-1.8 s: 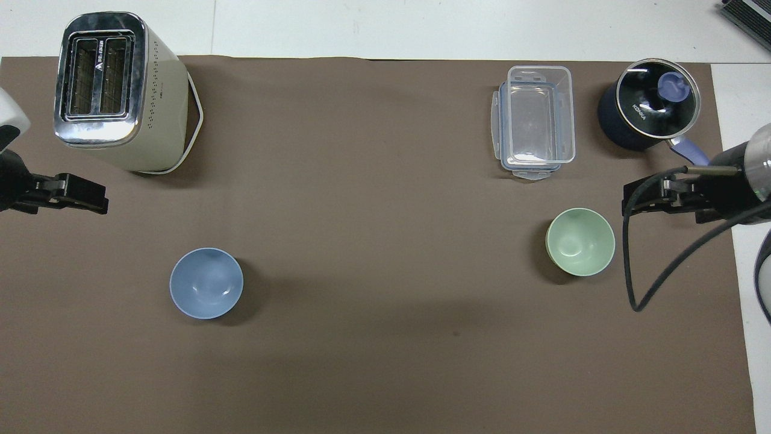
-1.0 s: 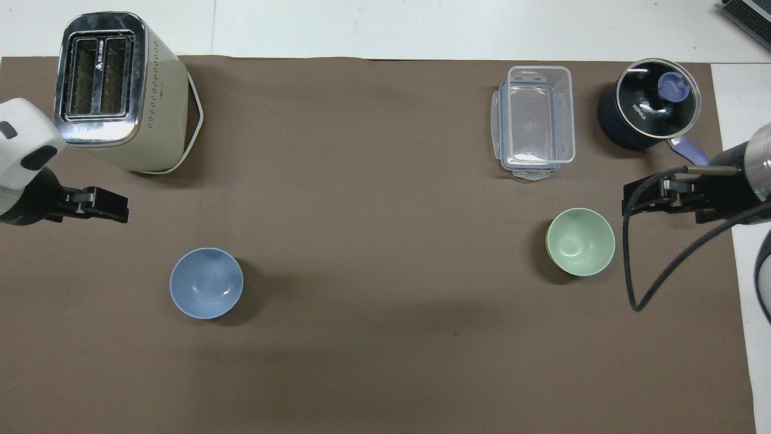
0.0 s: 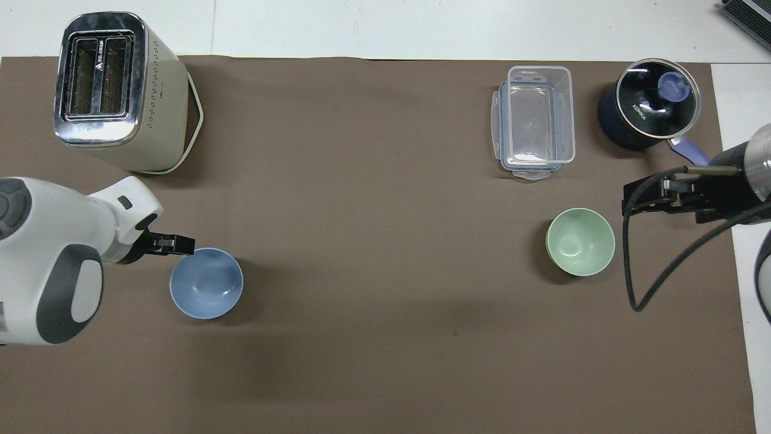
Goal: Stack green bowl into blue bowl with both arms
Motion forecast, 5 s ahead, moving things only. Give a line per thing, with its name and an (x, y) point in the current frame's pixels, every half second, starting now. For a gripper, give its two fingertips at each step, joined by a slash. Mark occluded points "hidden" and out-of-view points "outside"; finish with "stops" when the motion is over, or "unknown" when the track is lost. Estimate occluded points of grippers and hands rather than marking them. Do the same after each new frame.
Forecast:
blue bowl: (206, 283) (206, 283) (218, 261) (237, 251) (322, 265) (357, 284) (371, 297) stops
robot's left gripper: (187, 249)/(138, 248) (212, 265)/(177, 264) (197, 256)/(192, 256) (203, 246)/(199, 246) (291, 260)/(287, 260) (357, 282)/(346, 282) (331, 242)/(285, 245) (234, 207)/(185, 208) (135, 197)/(77, 196) (97, 202)/(31, 200) (96, 203)/(29, 201)
robot's right gripper: (699, 216)/(630, 210) (699, 216)/(630, 210) (699, 216)/(630, 210) (699, 216)/(630, 210) (699, 216)/(630, 210) (699, 216)/(630, 210) (699, 216)/(630, 210) (701, 216)/(631, 209) (709, 192)/(642, 186) (680, 177)/(624, 175) (639, 207)/(593, 209)

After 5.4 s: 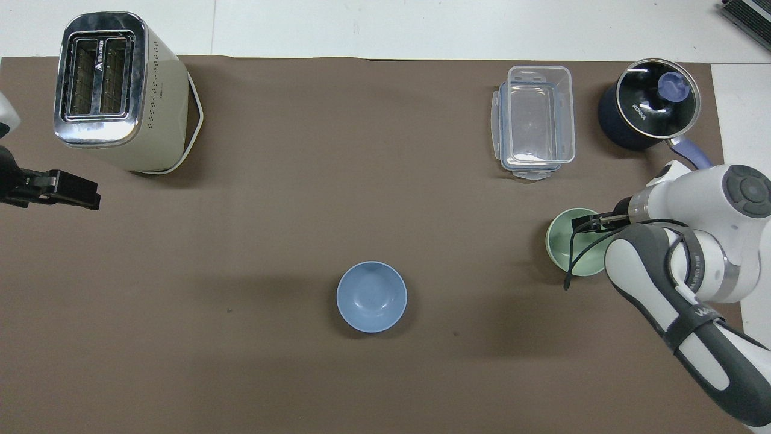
green bowl: (581, 241) (581, 241) (581, 241) (571, 240) (512, 248) (434, 270) (377, 288) (374, 289) (372, 295) stops
robot's right gripper: (618, 226)/(577, 230) (624, 227)/(584, 230) (619, 227)/(592, 230) (609, 234)/(608, 234) (550, 238)/(548, 239) (451, 267)/(449, 268) (418, 280)/(417, 281) (413, 281)/(411, 282) (410, 289)/(408, 289) (408, 291)/(406, 292) (415, 285)/(395, 289)

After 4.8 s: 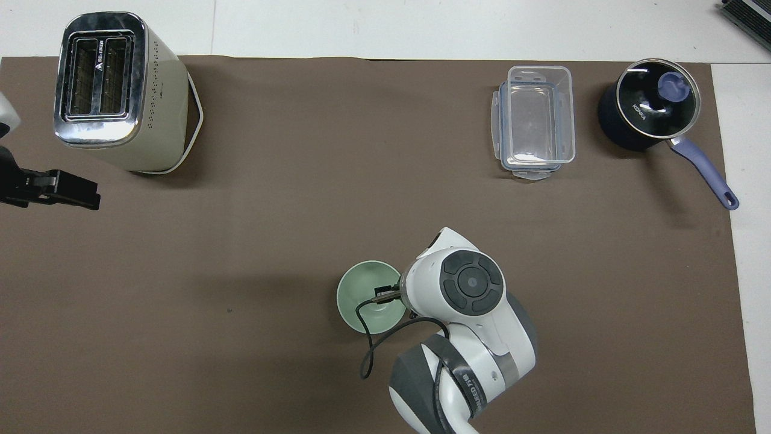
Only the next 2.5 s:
robot's right gripper: (413, 290)/(401, 293) (436, 268)/(399, 274) (567, 211)/(510, 210) (667, 203)/(596, 199) (668, 211)/(599, 205) (668, 213)/(599, 206)

